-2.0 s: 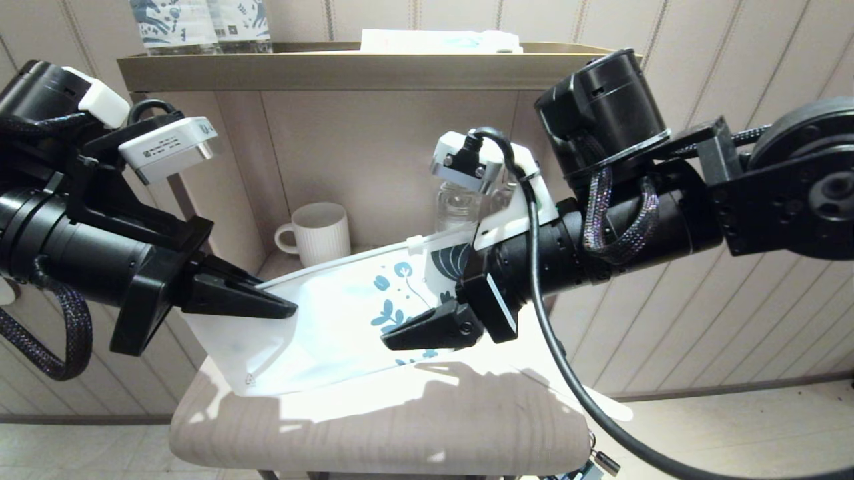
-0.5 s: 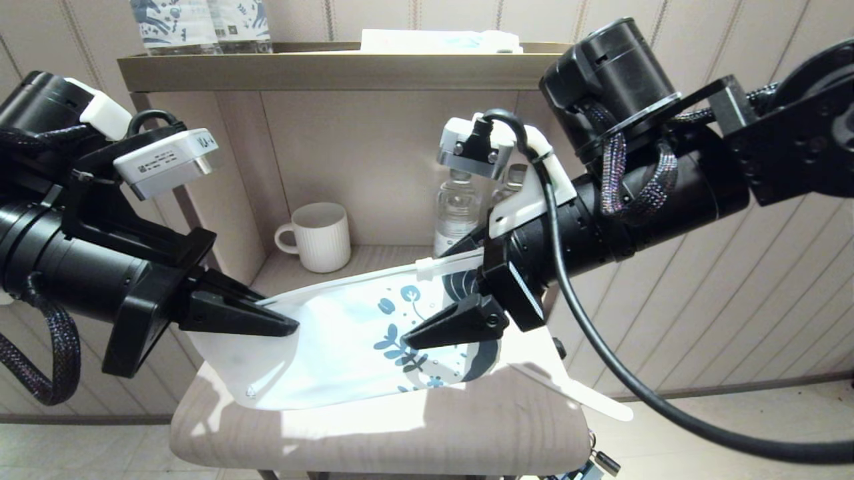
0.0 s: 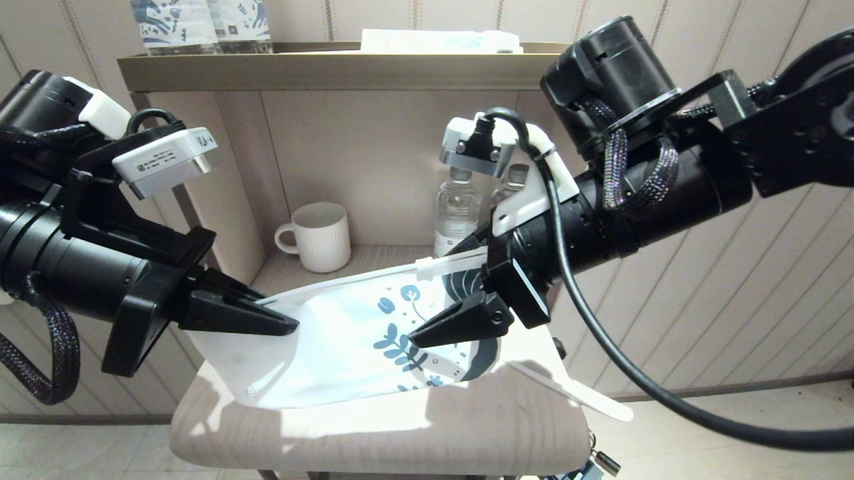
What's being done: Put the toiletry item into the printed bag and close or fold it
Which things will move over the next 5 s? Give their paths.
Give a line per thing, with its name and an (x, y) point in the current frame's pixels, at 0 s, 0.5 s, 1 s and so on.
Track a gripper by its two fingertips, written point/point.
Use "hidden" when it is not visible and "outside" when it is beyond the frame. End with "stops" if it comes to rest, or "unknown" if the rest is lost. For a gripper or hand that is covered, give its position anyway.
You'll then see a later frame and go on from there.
white zip bag with blue leaf print: (347, 332) (345, 325) (344, 318) (343, 313) (338, 320) (328, 322) (320, 317) (314, 312) (301, 311) (287, 312) (281, 312)
robot's left gripper: (294, 321)/(294, 323) (294, 320)/(294, 323) (295, 319)/(295, 322) (306, 291)/(302, 331) (329, 258)/(325, 319) (363, 247)/(366, 289) (374, 262)/(374, 264) (373, 261)/(373, 267) (374, 238)/(378, 274) (379, 226)/(386, 268) (382, 222)/(391, 269)
robot's right gripper: (405, 348)/(433, 271) (406, 322)/(423, 277) (411, 301)/(412, 299) (410, 308)/(411, 306) (403, 314)/(404, 311) (400, 317)/(401, 314) (395, 306)/(396, 304) (392, 307)/(393, 304) (384, 305)/(385, 303) (366, 306)/(367, 304) (365, 307)/(366, 304)

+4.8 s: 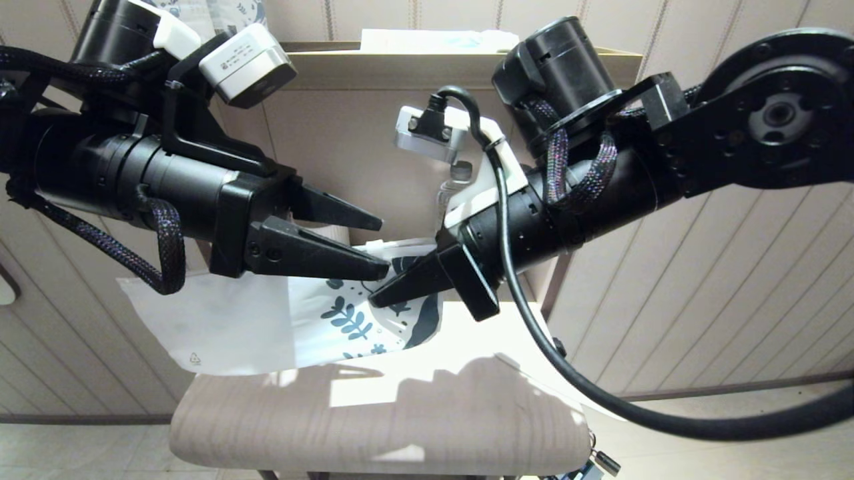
white zip bag with blue leaf print: (283, 311) (278, 313) (275, 313) (277, 310) (283, 306) (314, 304) (372, 302) (439, 298) (491, 298) (512, 303) (514, 301)
robot's left gripper: (381, 223)/(388, 269) (384, 220)/(393, 266) (386, 219)/(397, 266) (390, 233)/(392, 248) (392, 238)/(392, 241) (390, 242)/(390, 244) (389, 248)/(389, 250) (388, 253)/(388, 256) (386, 253)/(386, 256) (389, 252)/(389, 254) (386, 249)/(388, 279)
robot's right gripper: (365, 306)/(367, 304) (363, 308)/(364, 306) (362, 308)/(363, 305) (363, 307)/(364, 305) (363, 307)/(364, 305) (394, 300)/(395, 297) (448, 300)/(449, 298) (516, 298)/(516, 295) (587, 296)/(586, 293) (595, 306)/(594, 303) (595, 310)/(594, 308)

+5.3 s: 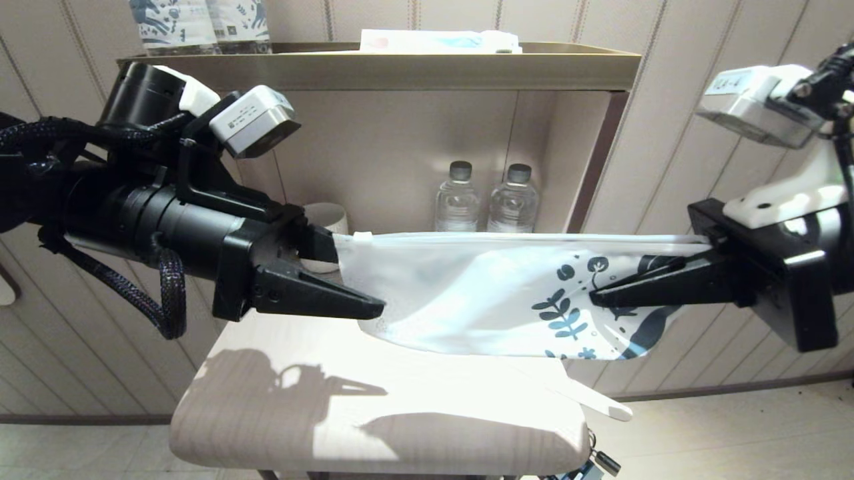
white zip bag with blue leaf print: (510, 293) (493, 298) (487, 291) (468, 284) (452, 287) (456, 290) (460, 284) (479, 335) (458, 318) (445, 306) (444, 305)
robot's left gripper: (386, 262)/(383, 307) (392, 275)/(391, 317) (393, 294)/(393, 295) (397, 296)/(397, 297) (397, 300)/(397, 301) (386, 299)/(386, 303) (385, 278)/(390, 318) (359, 274)/(358, 327) (358, 295)/(328, 378) (368, 307)/(338, 391) (368, 308)/(340, 393)
robot's right gripper: (594, 301)/(593, 299) (578, 305)/(577, 302) (567, 299)/(566, 297) (526, 298)/(525, 296) (497, 304)/(497, 301) (518, 307)/(517, 304) (519, 301)/(519, 298) (552, 341)/(550, 337) (532, 315)/(531, 311) (517, 308)/(516, 305) (521, 312)/(520, 309)

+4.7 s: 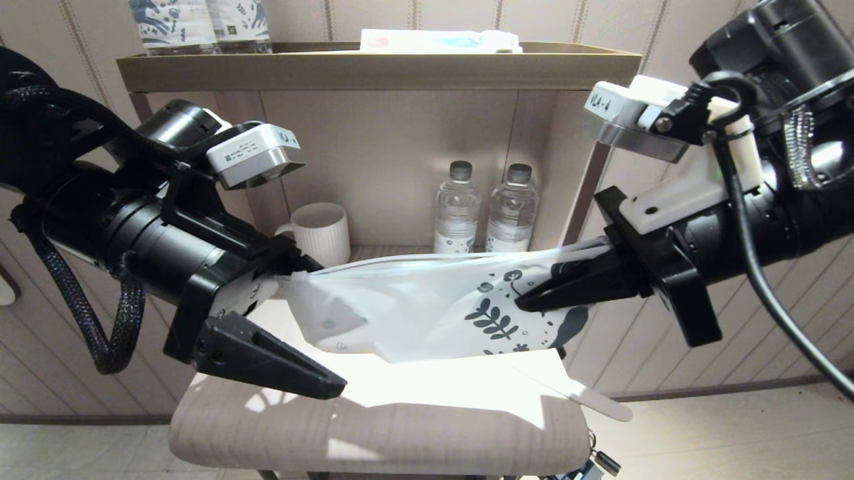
white zip bag with blue leaf print: (443, 304) (446, 307) (447, 304) (450, 317) (441, 318) (431, 318) (426, 319) (435, 320) (433, 312) (411, 298) (395, 289)
robot's left gripper: (369, 308)/(340, 392) (368, 309)/(340, 394) (369, 312)/(343, 396) (363, 335)/(355, 363) (364, 343)/(363, 345) (373, 345)/(372, 347) (377, 343)/(376, 345) (376, 345)/(376, 347) (368, 339)/(368, 341) (342, 311)/(342, 312) (323, 303)/(323, 304)
robot's right gripper: (518, 309)/(518, 305) (523, 311)/(522, 307) (527, 308)/(526, 304) (526, 307)/(526, 303) (525, 313)/(524, 309) (476, 318)/(476, 314) (469, 321)/(469, 318) (474, 355)/(472, 298) (545, 343)/(537, 270) (636, 367)/(623, 281) (709, 416)/(723, 315)

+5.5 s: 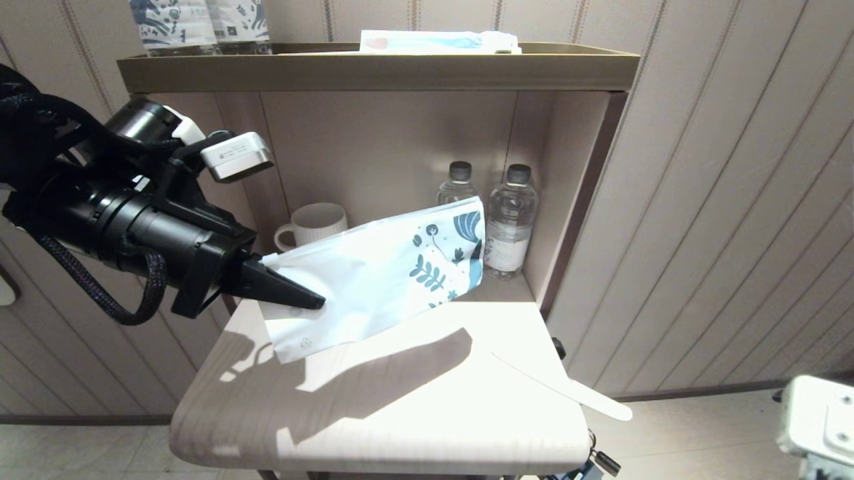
white zip bag with blue leaf print: (378, 279) (381, 282) (384, 285) (384, 287) (385, 288) (385, 287) stops
robot's left gripper: (321, 301)/(321, 302) (328, 301)/(328, 303) (331, 306)/(331, 307) (331, 309)/(331, 311) (331, 312)/(331, 313) (332, 309)/(332, 310) (333, 310)/(333, 311) stops
robot's right gripper: outside/(773, 400) outside/(733, 430) outside/(652, 418) outside/(638, 392) (614, 474)/(631, 378) (613, 465)/(632, 374) (592, 451)/(612, 365) (581, 438)/(603, 357) (586, 433)/(607, 353) (590, 425)/(611, 346) (594, 416)/(607, 363)

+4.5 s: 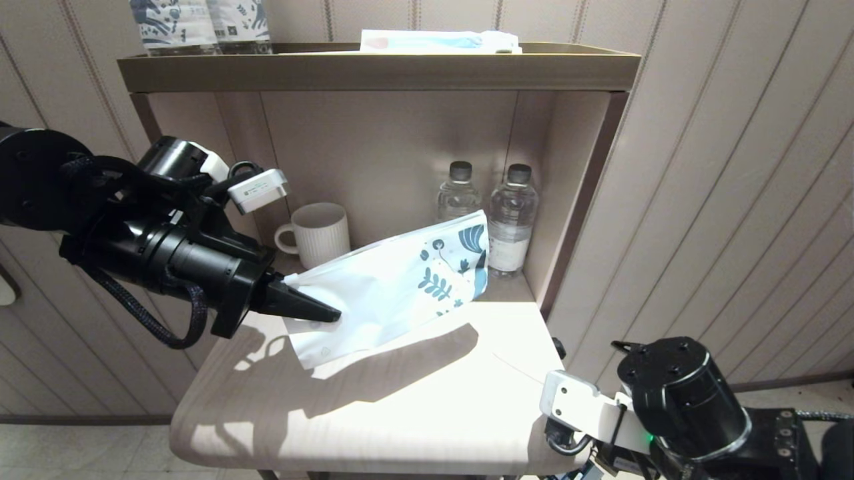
white zip bag with blue leaf print: (391, 289) (391, 291) (391, 291) (397, 289) (418, 293) (445, 302) (455, 322) (450, 379) (450, 401) (457, 387) (457, 385)
white plastic comb: (562, 384) (562, 384) (559, 379) (579, 314) (581, 278) (569, 267) (573, 277) (607, 323) (632, 379) (590, 332) (480, 271)
robot's left gripper: (338, 312)/(338, 314) (338, 314)/(338, 315) (339, 314)/(339, 315) (342, 308)/(342, 309) (368, 305)/(368, 307) (400, 318)/(400, 321) (398, 337)/(399, 340) (386, 385)/(386, 388) (379, 395)/(379, 398) stops
robot's right gripper: (590, 425)/(611, 346) (593, 418)/(607, 361) (601, 392)/(602, 387) (602, 341)/(604, 337) (684, 266)/(687, 261) (661, 267)/(662, 261) (631, 315)/(631, 310) (685, 357)/(683, 349) (737, 416)/(733, 408) (712, 410)/(708, 402) (523, 331)/(524, 326)

